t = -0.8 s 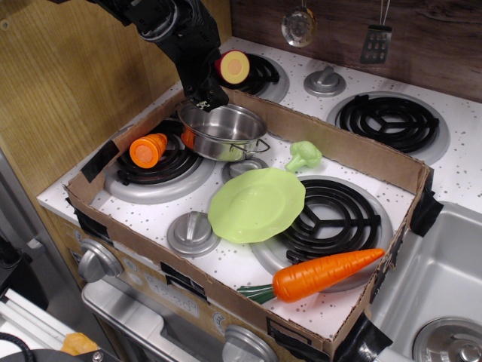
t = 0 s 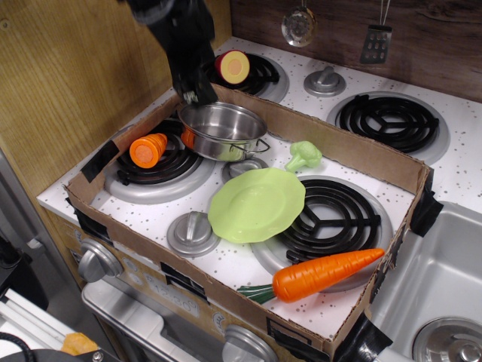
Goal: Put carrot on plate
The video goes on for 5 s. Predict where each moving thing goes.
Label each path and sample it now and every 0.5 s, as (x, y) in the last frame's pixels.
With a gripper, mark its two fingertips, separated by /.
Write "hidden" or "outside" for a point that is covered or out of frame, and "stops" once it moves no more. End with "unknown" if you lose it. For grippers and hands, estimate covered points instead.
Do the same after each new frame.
whole orange toy carrot with green stem: (316, 275) (316, 275) (316, 275) (316, 275) (316, 275) (316, 275) (318, 277) (322, 279) (316, 272) (291, 229) (261, 174)
black robot gripper: (193, 106)/(210, 100) (207, 136)/(222, 128) (224, 175)/(239, 165) (251, 230)/(270, 219) (301, 290)/(319, 279) (299, 295)/(319, 282) (308, 316)/(330, 302) (316, 335)/(341, 319) (308, 319)/(328, 301) (279, 262)/(297, 248) (250, 198)/(265, 188)

